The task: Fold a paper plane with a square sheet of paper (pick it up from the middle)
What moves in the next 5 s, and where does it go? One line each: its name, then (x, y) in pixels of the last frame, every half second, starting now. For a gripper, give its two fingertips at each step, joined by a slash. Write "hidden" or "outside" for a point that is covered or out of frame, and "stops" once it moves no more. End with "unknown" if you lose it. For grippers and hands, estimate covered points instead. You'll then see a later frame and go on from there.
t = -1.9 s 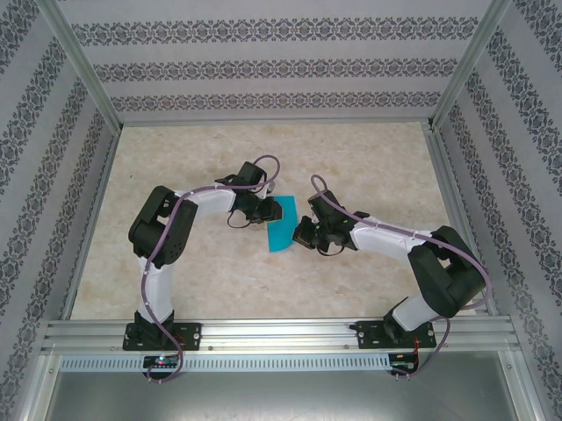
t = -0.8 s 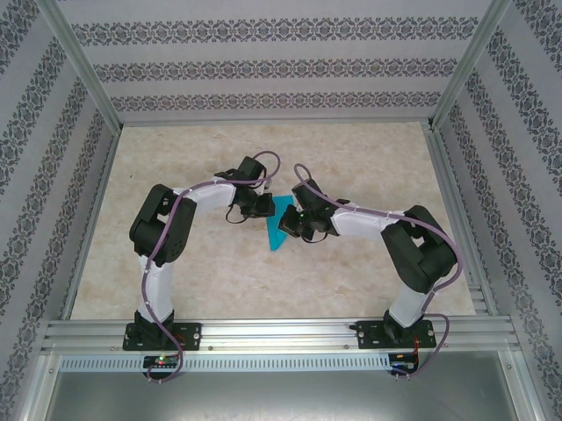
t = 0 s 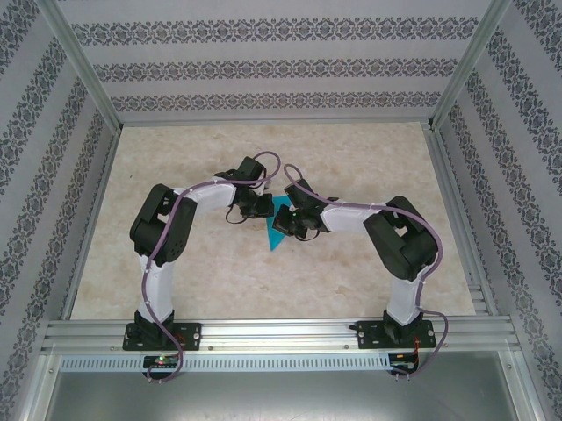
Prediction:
robot's left gripper: (268, 215)/(270, 215) (268, 215)/(270, 215) (268, 215)/(270, 215) (268, 215)/(270, 215) (267, 215)/(270, 214) (244, 208)/(248, 206) (247, 212)/(251, 210) (252, 216)/(255, 215) (264, 220)/(264, 220) (268, 222)/(268, 222) (267, 225)/(267, 225)

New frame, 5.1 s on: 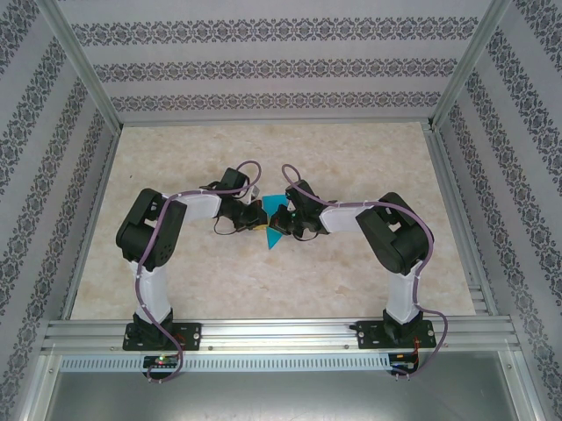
robot's right gripper: (270, 227)/(270, 227) (273, 224)/(273, 224) (278, 230)/(278, 230) (278, 230)/(278, 230) (278, 230)/(278, 230) (273, 233)/(273, 233) (271, 239)/(271, 239) (271, 243)/(272, 243) (281, 230)/(281, 230) (284, 227)/(284, 227) (290, 220)/(290, 220)

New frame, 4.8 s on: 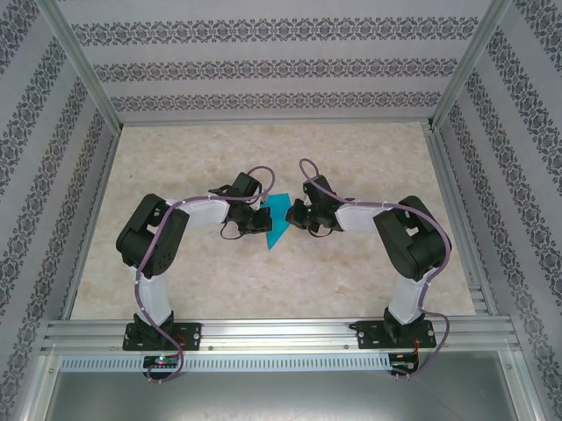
robot's left gripper: (269, 230)/(269, 230) (269, 230)/(269, 230) (269, 230)/(269, 230) (269, 230)/(269, 230) (269, 230)/(270, 230) (273, 229)/(274, 229) (273, 239)/(273, 239) (275, 246)/(275, 246) (274, 246)/(274, 246) (270, 244)/(271, 244) (269, 244)/(269, 244)

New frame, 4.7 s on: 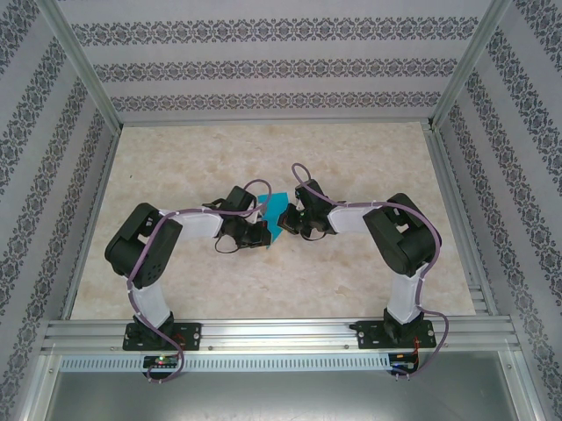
robot's left gripper: (269, 244)/(269, 244) (267, 246)/(267, 246) (266, 248)/(266, 248) (268, 245)/(268, 245) (267, 245)/(268, 245) (267, 245)/(268, 245) (267, 246)/(267, 246) (266, 245)/(267, 245) (267, 224)/(270, 224) (266, 228)/(267, 227) (264, 228)/(265, 228)
robot's right gripper: (278, 226)/(279, 226) (279, 226)/(279, 226) (279, 226)/(279, 226) (279, 226)/(279, 226) (271, 229)/(271, 229) (272, 236)/(272, 236) (280, 227)/(280, 227) (294, 212)/(296, 213) (292, 211)/(301, 216) (285, 218)/(293, 223) (283, 218)/(289, 222)

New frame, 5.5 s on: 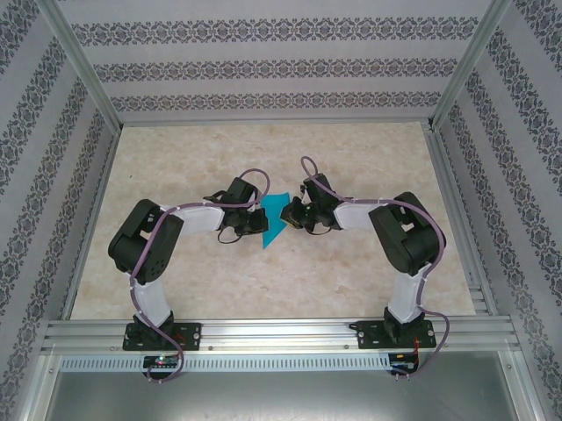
turquoise paper sheet: (275, 217) (280, 216) (284, 216) (287, 217) (287, 218) (288, 217) (286, 217) stops
robot's left gripper: (264, 228)/(265, 228) (260, 215)/(271, 214) (261, 211)/(275, 214) (271, 229)/(282, 237) (276, 229)/(282, 234) (278, 231)/(280, 233) (274, 228)/(275, 229) (271, 229)/(271, 229) (269, 229)/(269, 229) (269, 227)/(273, 226) (263, 222)/(268, 221)
robot's right gripper: (280, 218)/(282, 219) (291, 207)/(291, 207) (297, 206)/(297, 206) (291, 215)/(291, 215) (288, 217)/(288, 217) (291, 203)/(300, 212) (286, 211)/(294, 217) (279, 212)/(287, 218) (278, 215)/(288, 222) stops

